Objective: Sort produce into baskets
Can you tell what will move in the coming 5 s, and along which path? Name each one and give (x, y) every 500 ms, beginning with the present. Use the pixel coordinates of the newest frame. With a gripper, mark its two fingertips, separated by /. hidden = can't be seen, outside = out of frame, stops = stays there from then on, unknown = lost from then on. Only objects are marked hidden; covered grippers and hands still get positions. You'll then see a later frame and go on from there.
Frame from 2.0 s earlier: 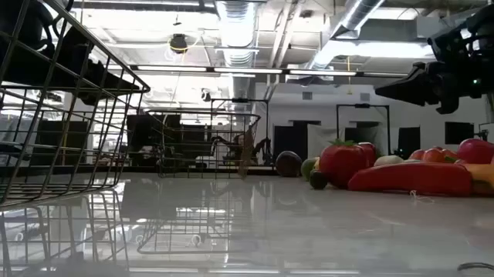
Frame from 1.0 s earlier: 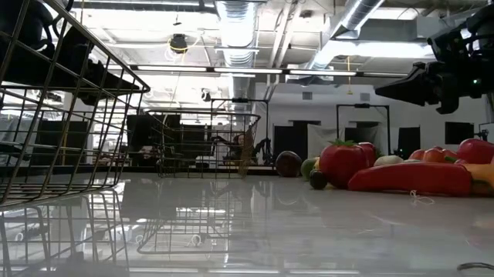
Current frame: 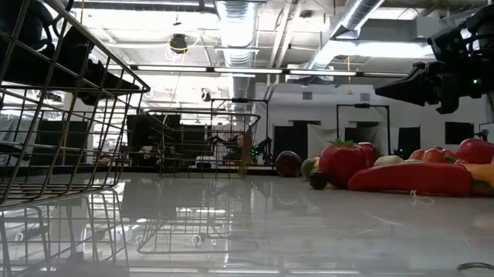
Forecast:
robot's left gripper: (139, 90)/(139, 90) (139, 90)/(139, 90) (139, 90)/(139, 90) (140, 84)/(140, 84) (138, 91)/(138, 91) (138, 87)/(138, 87) (140, 47)/(140, 47) (173, 57)/(175, 51) (196, 46)/(204, 31) (196, 39)/(203, 21) (196, 37)/(202, 18)
robot's right gripper: (375, 97)/(375, 96) (375, 97)/(375, 96) (375, 97)/(375, 96) (375, 97)/(375, 96) (375, 65)/(374, 67) (376, 57)/(375, 61) (376, 48)/(375, 52) (366, 58)/(368, 62) (366, 80)/(372, 95) (333, 104)/(342, 116) (322, 127)/(329, 134)

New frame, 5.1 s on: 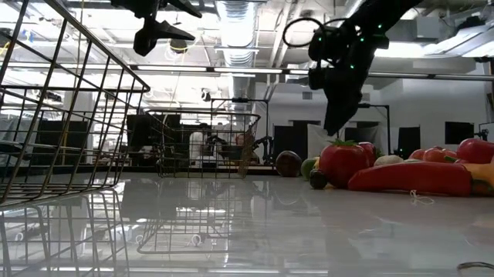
yellow lemon: (327, 168) (327, 168) (327, 168) (327, 168) hidden hidden (316, 119) (264, 74) (227, 88) (212, 130) (200, 164)
green lime: (312, 169) (312, 169) (312, 169) (310, 169) (304, 168) (291, 168) (289, 168) (276, 168) (268, 168) stops
robot's left gripper: (195, 38)/(202, 19) (194, 40)/(201, 21) (194, 35)/(200, 15) (204, 6)/outside (202, 11)/outside (202, 11)/outside (202, 12)/outside outside outside (186, 5)/outside (178, 24)/(186, 6)
robot's right gripper: (325, 131)/(330, 137) (331, 153)/(327, 153) (318, 146)/(313, 146) (322, 163)/(316, 162) (331, 172)/(322, 171) (334, 172)/(329, 171) (310, 120)/(310, 125) (238, 51)/(244, 67) (206, 68)/(214, 85) (223, 62)/(236, 77) (281, 122)/(284, 129)

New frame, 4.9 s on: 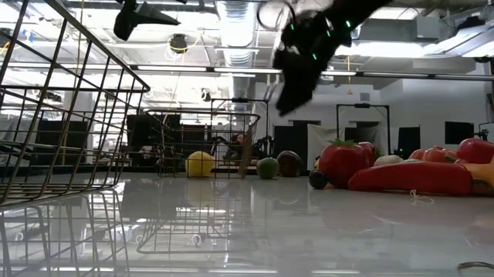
yellow lemon: (200, 164) (200, 165) (200, 165) (200, 165) (200, 165) (200, 165) (194, 165) (189, 165) stops
orange-yellow citrus fruit: (328, 166) (328, 166) (328, 166) (311, 151) (269, 112) (227, 74) (227, 124) (226, 164) stops
green lime: (268, 168) (268, 168) (268, 168) (268, 168) (268, 168) (268, 168) (268, 168) (268, 168) (268, 168) (269, 163) (273, 139)
robot's right gripper: (276, 110)/(280, 118) (323, 140)/(315, 147) (326, 152)/(315, 156) (333, 176)/(323, 174) (276, 102)/(279, 108) (216, 47)/(227, 65) (250, 68)/(258, 80) (273, 125)/(278, 131) (266, 144)/(270, 149) (263, 166)/(265, 165) (270, 167)/(271, 167)

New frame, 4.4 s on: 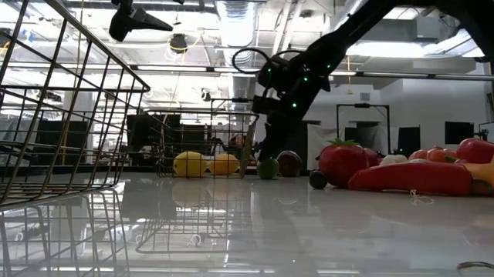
yellow lemon: (189, 165) (189, 165) (189, 165) (189, 165) (189, 165) (189, 165) (189, 165) (179, 164) stops
green lime: (268, 168) (272, 144) (277, 120) (274, 93) (241, 48) (221, 35) (211, 76) (207, 150) (207, 167) stops
robot's left gripper: (174, 28)/(184, 4) (174, 28)/(184, 4) (175, 26)/(184, 0) (175, 26)/(184, 0) (174, 27)/(184, 3) (174, 25)/outside (175, 13)/outside (175, 14)/outside (175, 23)/outside (176, 26)/(186, 1) (176, 26)/(185, 2)
robot's right gripper: (259, 163)/(262, 163) (266, 167)/(268, 167) (282, 143)/(282, 144) (273, 86)/(277, 91) (233, 35)/(238, 48) (221, 23)/(229, 35) (206, 65)/(216, 76) (248, 81)/(262, 89) (330, 130)/(344, 132) (355, 168)/(373, 166) (356, 165)/(368, 165)

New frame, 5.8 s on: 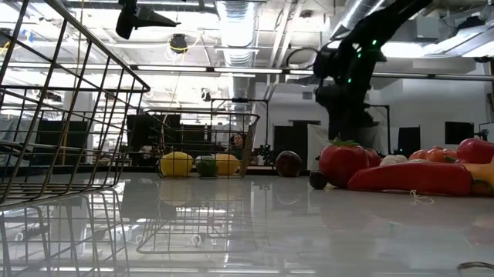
yellow lemon: hidden hidden hidden (274, 81) (232, 97) (224, 154) (222, 165) stops
dark purple plum: (289, 164) (289, 164) (289, 164) (289, 164) (289, 164) (289, 164) (289, 164) (289, 164) (290, 157) (281, 93) (234, 43)
robot's left gripper: (177, 24)/(186, 1) (180, 21)/outside (179, 22)/outside (177, 25)/(186, 2) (177, 26)/(186, 2) (178, 25)/outside (177, 27)/(186, 2) (174, 32)/(185, 8) (174, 33)/(184, 9) (175, 31)/(185, 8) (184, 20)/outside
robot's right gripper: (329, 141)/(340, 147) (336, 176)/(349, 177) (315, 134)/(319, 141) (255, 61)/(262, 74) (216, 79)/(227, 96) (267, 110)/(281, 117) (289, 137)/(293, 137) (286, 162)/(290, 160) (287, 156)/(291, 155) (278, 83)/(284, 98) outside/(233, 26)

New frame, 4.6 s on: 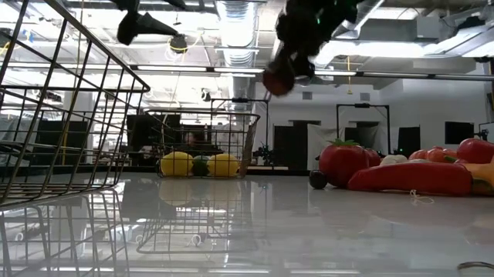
dark purple plum: (279, 79) (223, 34) (182, 5) (169, 6) (186, 33) (220, 95) (207, 150) (205, 159) stops
red apple: (367, 162) (367, 162) (367, 162) (367, 162) (367, 162) (367, 162) (367, 162) (367, 162) (331, 120) (287, 67) (243, 14)
robot's left gripper: (179, 33)/(188, 10) (182, 13)/outside outside outside outside outside outside stops
robot's right gripper: (272, 64)/(277, 84) outside/(224, 11) outside/(177, 12) outside/(173, 7) outside/(191, 27) (209, 66)/(228, 80) (286, 95)/(297, 101) (343, 136)/(349, 142) (363, 167)/(366, 168) (331, 129)/(335, 136) (250, 0)/(252, 27)

